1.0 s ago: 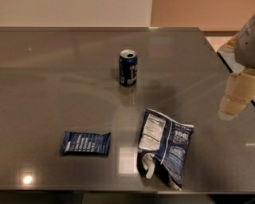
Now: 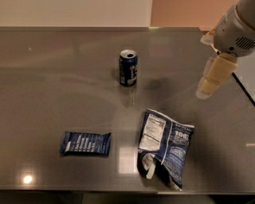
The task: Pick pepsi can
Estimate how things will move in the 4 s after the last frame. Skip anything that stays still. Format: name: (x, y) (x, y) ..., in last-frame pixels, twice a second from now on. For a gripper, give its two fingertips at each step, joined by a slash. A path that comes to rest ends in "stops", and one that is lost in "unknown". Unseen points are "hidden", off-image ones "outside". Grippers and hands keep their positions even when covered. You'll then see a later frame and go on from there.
robot gripper: (202, 96)/(203, 40) (181, 81)/(189, 33) (163, 74)/(176, 33) (148, 71)/(164, 35) (136, 71)/(153, 39) (129, 72)/(146, 40) (124, 74)/(141, 41) (121, 71)/(134, 46) (121, 64)/(128, 48)

